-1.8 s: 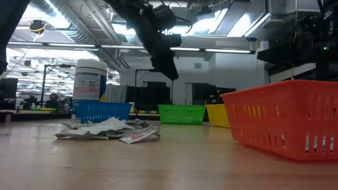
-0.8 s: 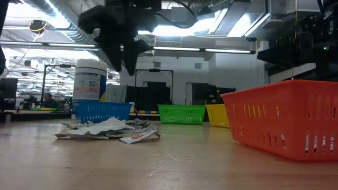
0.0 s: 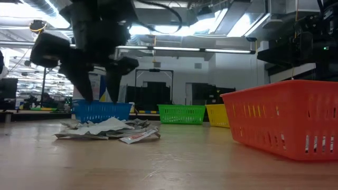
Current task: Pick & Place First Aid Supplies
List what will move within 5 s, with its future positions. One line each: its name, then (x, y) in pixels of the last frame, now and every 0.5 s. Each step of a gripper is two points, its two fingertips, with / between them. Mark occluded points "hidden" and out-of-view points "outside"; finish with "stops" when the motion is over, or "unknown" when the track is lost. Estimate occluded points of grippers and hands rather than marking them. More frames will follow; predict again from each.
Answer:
small white sachet with red print: (100, 125) (100, 125) (100, 125) (100, 125) (100, 125) (103, 119) (106, 72) (110, 25) (126, 55) (142, 85) (116, 89)
robot's left gripper: (114, 103)/(90, 104) (114, 121)/(90, 122) (103, 123)/(91, 122) (101, 122)/(99, 122) (109, 130)/(91, 130) (100, 130)/(100, 130) (113, 72)/(112, 72) outside (135, 35)/(135, 35) (145, 85)/(145, 85) (110, 90)/(110, 90)

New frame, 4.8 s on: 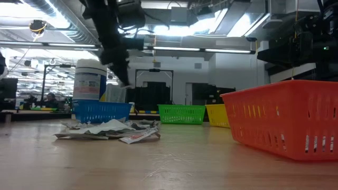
small white sachet with red print: (127, 87) (100, 93) hidden hidden hidden hidden hidden hidden hidden hidden hidden
thin white bandage packet: (77, 126) (77, 126) (77, 126) (77, 126) (77, 126) (77, 125) (78, 125) (79, 124) (83, 122) (92, 117) (92, 120)
robot's left gripper: (127, 87)/(127, 87) (101, 93)/(101, 93) (103, 93)/(103, 94) (107, 84)/(101, 83) (98, 84)/(85, 82) (99, 111)/(85, 110) (93, 125)/(80, 125) (89, 129)/(83, 129) (90, 120)/(90, 120) (96, 119)/(96, 119) (102, 128)/(100, 128)

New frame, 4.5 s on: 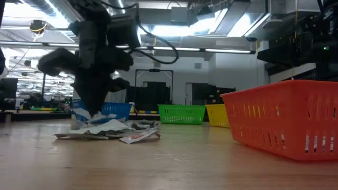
thin white bandage packet: (92, 117) (92, 120) (92, 122) (91, 125) (92, 123) (119, 96) (157, 70) (172, 66) (180, 80) (180, 98) hidden
robot's left gripper: (96, 119)/(96, 119) (102, 128)/(100, 128) (109, 127)/(100, 128) (100, 125)/(97, 125) (99, 122)/(98, 122) (126, 95)/(126, 95) (161, 71)/(161, 71) (180, 60)/(180, 60) (188, 74)/(188, 74) (187, 95)/(187, 95) (182, 104)/(182, 104)

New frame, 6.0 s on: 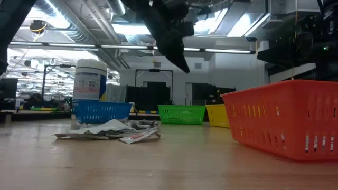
flat white bandage packet: (89, 129) (89, 129) (89, 129) (89, 128) (89, 127) (90, 126) (107, 95) (127, 57) (148, 18) (177, 31) (188, 58)
robot's left gripper: (188, 73)/(188, 73) (165, 60)/(160, 58) (108, 72)/(97, 72) (84, 104)/(70, 105) (85, 126)/(72, 128) (78, 133)/(73, 134) (61, 119)/(61, 119) (26, 60)/(26, 60) outside (179, 22)/(179, 22) (198, 50)/(198, 50)

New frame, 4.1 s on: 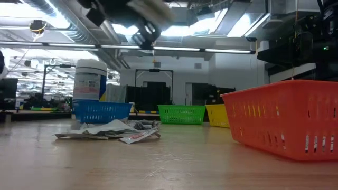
flat white bandage packet: (153, 11) (183, 36) (188, 64) (186, 93) hidden hidden hidden hidden hidden hidden hidden
robot's left gripper: outside (184, 28)/(184, 28) (198, 57)/(198, 57) (189, 90)/(190, 90) (183, 95)/(185, 94) (182, 91)/(185, 90) (184, 81)/(185, 81) (187, 76)/(187, 77) (185, 77)/(183, 77) (171, 81)/(164, 82) (153, 83)/(144, 85)

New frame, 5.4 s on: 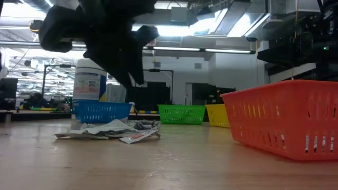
small square white sachet: (145, 125) (145, 125) (145, 125) (145, 125) (148, 126) (150, 120) (161, 98) (147, 79) (121, 89) (109, 94) hidden
robot's left gripper: (140, 85)/(129, 88) (137, 101)/(129, 107) (146, 114)/(139, 119) (150, 124)/(143, 129) (154, 122)/(150, 126) (153, 122)/(152, 122) (160, 93)/(160, 93) (146, 74)/(146, 75) (121, 86)/(121, 86) (111, 91)/(111, 91) (110, 91)/(110, 92)

